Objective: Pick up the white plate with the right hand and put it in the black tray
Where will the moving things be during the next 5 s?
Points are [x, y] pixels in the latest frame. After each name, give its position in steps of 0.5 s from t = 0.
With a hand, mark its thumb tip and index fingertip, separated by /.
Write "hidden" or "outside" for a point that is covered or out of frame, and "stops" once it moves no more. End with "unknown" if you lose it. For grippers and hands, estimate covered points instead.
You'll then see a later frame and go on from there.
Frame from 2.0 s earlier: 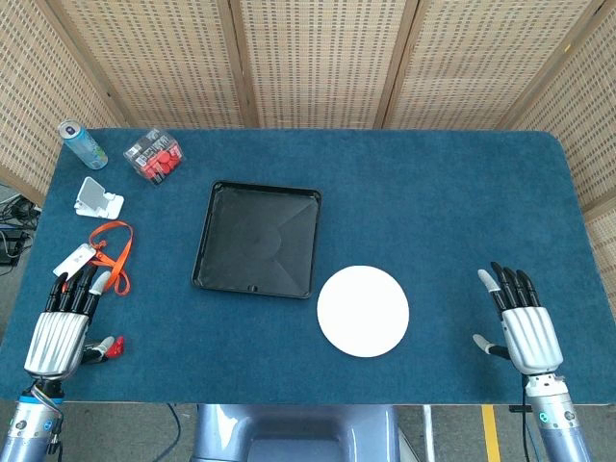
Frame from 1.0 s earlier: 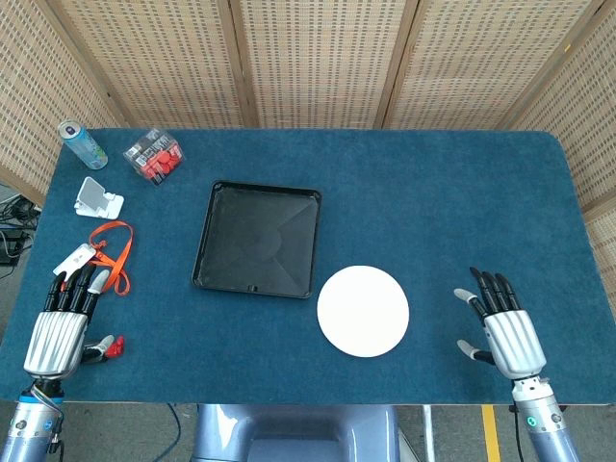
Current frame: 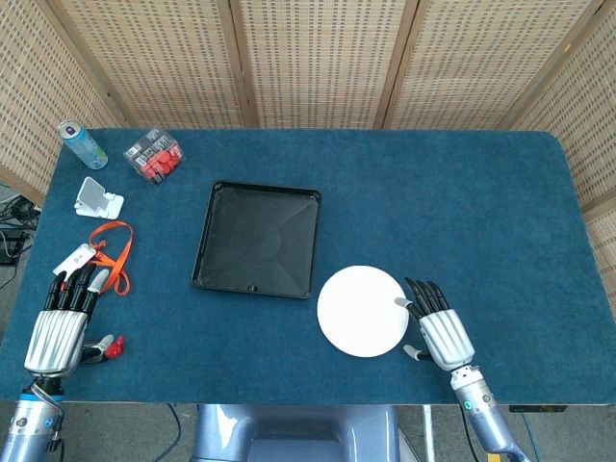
white round plate: [363, 311] [363, 311] [363, 310] [363, 310] [362, 309] [362, 310] [361, 310] [359, 308] [357, 301] [355, 296] [356, 294]
right robot hand: [405, 346]/[396, 300] [397, 347]/[388, 300] [392, 349]/[382, 301] [390, 349]/[380, 302] [390, 348]/[380, 301] [393, 347]/[384, 300] [391, 349]/[381, 302] [384, 349]/[375, 304] [382, 340]/[373, 302] [382, 332]/[376, 305] [382, 330]/[381, 316]

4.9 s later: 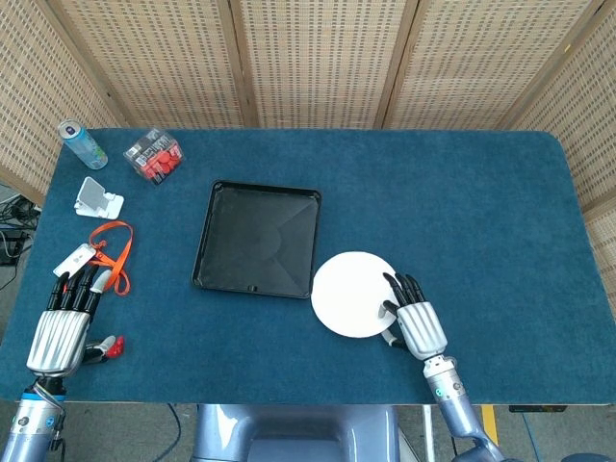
white round plate: [356, 295] [357, 294] [362, 288] [387, 265] [391, 250] [356, 241] [319, 229] [283, 224] [259, 226] [251, 232] [255, 243]
left robot hand: [114, 337]/[109, 271] [114, 338]/[109, 271] [114, 338]/[109, 271] [115, 338]/[110, 271] [115, 338]/[110, 271] [112, 336]/[107, 270] [110, 334]/[104, 268] [107, 332]/[100, 265] stops
right robot hand: [382, 330]/[380, 315] [383, 329]/[383, 320] [390, 324]/[391, 315] [409, 306]/[412, 299] [414, 293]/[418, 285] [384, 281]/[385, 274] [349, 266]/[350, 258] [314, 257]/[314, 250] [290, 256]/[288, 249] [282, 259]/[275, 245] [289, 262]/[274, 225]

